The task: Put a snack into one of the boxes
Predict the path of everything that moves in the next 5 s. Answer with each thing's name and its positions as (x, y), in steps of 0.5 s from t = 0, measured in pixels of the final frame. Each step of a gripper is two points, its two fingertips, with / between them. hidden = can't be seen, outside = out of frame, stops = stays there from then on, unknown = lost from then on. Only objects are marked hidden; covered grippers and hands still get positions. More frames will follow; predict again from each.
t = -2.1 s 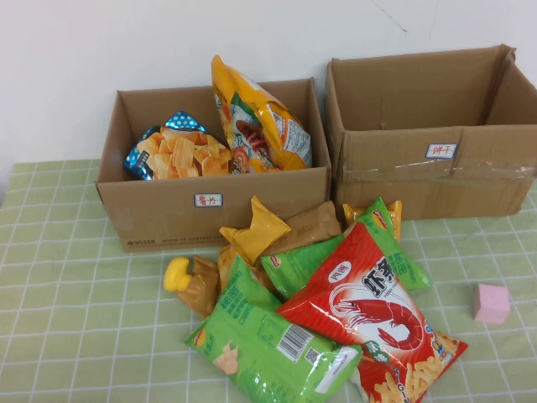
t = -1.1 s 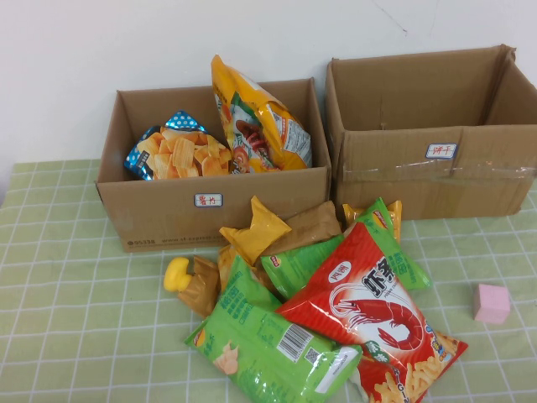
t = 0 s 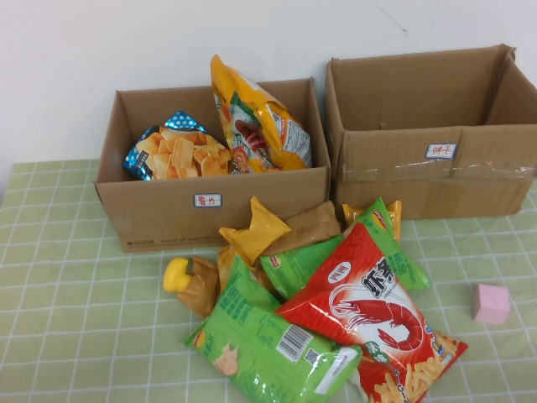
green chip bag: (270, 340) (270, 340) (270, 340) (270, 340) (268, 344) (258, 354) (246, 318) (232, 230) (188, 72) (185, 114) (181, 153)
left gripper: outside outside (166, 289)/(173, 280) (230, 292)/(243, 285) (236, 294)/(262, 293) (236, 305)/(246, 302) (224, 263)/(233, 260) (210, 182)/(218, 179) outside (175, 94)/(183, 92) (168, 130)/(196, 131)

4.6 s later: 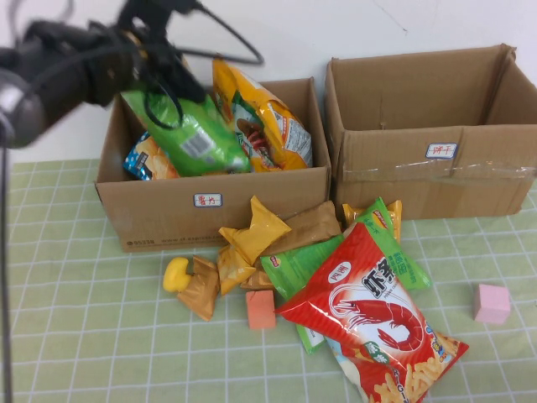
green chip bag: (186, 133) (180, 158) (180, 154) stops
small yellow snack packet: (255, 231) (255, 231) (255, 231) (255, 231) (255, 231) (255, 231) (255, 231) (255, 231) (255, 231) (254, 233) (268, 220)
left gripper: (175, 94)/(183, 92) (166, 139)/(200, 141) (96, 167)/(127, 163) (55, 185)/(84, 176) outside outside outside outside outside outside outside
right gripper: outside outside outside outside outside (404, 233)/(407, 223) (308, 241)/(312, 228) (267, 262)/(280, 236) (235, 250)/(264, 224) (229, 243)/(251, 226) (242, 236)/(254, 223)

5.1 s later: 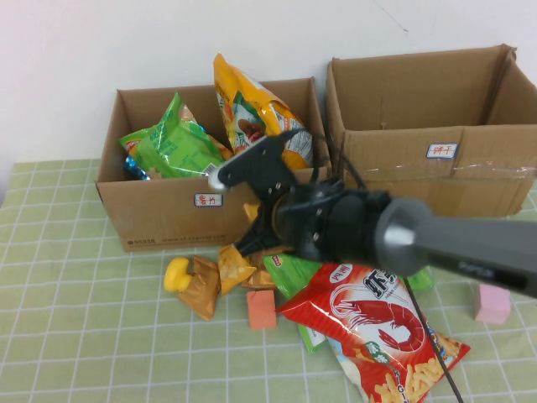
small yellow snack packet: (272, 217) (355, 117) (422, 38) hidden hidden hidden hidden hidden hidden hidden hidden
right gripper: (245, 235)/(256, 222) (329, 135)/(339, 123) (397, 55)/(406, 44) outside outside outside outside outside outside outside outside

